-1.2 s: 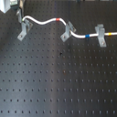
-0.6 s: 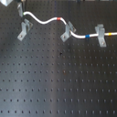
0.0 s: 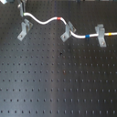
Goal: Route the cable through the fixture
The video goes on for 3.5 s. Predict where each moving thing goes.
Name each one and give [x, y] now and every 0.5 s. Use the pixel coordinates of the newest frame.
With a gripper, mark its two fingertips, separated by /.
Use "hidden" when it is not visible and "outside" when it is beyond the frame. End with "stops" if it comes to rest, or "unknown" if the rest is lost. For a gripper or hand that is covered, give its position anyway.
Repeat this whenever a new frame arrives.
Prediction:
white cable with colored bands: [65, 23] [65, 23] [65, 24] [63, 27] [63, 27] [63, 27] [63, 26] [64, 26]
robot gripper: [22, 16]/[24, 15] [23, 17]/[25, 16] [24, 22]/[26, 21] [18, 14]/[21, 13] [18, 14]/[21, 13] [19, 15]/[22, 14] [21, 18]/[23, 18] [23, 22]/[25, 21]

